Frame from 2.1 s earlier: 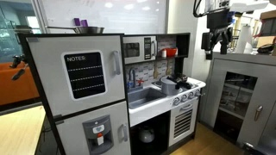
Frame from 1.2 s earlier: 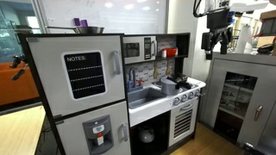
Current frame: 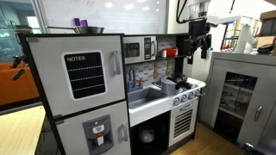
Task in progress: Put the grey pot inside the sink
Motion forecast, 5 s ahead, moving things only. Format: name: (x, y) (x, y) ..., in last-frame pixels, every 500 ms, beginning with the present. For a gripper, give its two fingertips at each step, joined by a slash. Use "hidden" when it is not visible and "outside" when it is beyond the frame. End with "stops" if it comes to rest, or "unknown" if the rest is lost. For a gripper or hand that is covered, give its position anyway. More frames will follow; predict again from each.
gripper: (203, 58)/(191, 63) (197, 56)/(185, 60) (193, 60)/(181, 63) (188, 68)/(176, 71) (193, 68)/(183, 72) (194, 74)/(184, 77) (192, 75)/(183, 79) (192, 75)/(183, 79) (192, 75)/(183, 79) (193, 79)/(183, 83) (192, 82)/(183, 87)

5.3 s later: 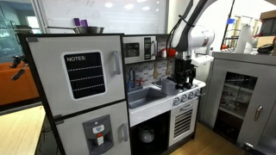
grey pot with black handle: (172, 85) (173, 85) (173, 85) (170, 85) (164, 86) (158, 87) (154, 87) (150, 89) (146, 91) (144, 93) (144, 94)
gripper: (190, 84)/(182, 89) (188, 87)/(184, 89) (188, 87)/(185, 89) (184, 88)/(181, 90) (178, 88)/(176, 90) (173, 88)/(171, 90) (170, 87)/(168, 90) (164, 88)/(163, 91) (161, 91)/(159, 94) (157, 93)/(156, 96) (158, 94)/(158, 97)

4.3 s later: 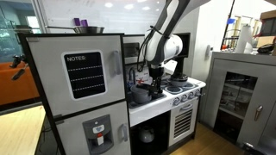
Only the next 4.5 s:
gripper: (158, 92)/(157, 95) (158, 94)/(157, 97) (159, 94)/(159, 97) (159, 93)/(159, 96) (159, 90)/(159, 97) (159, 87)/(158, 95) (166, 82)/(163, 89) (177, 83)/(171, 90) (185, 82)/(177, 87) (195, 83)/(185, 87)

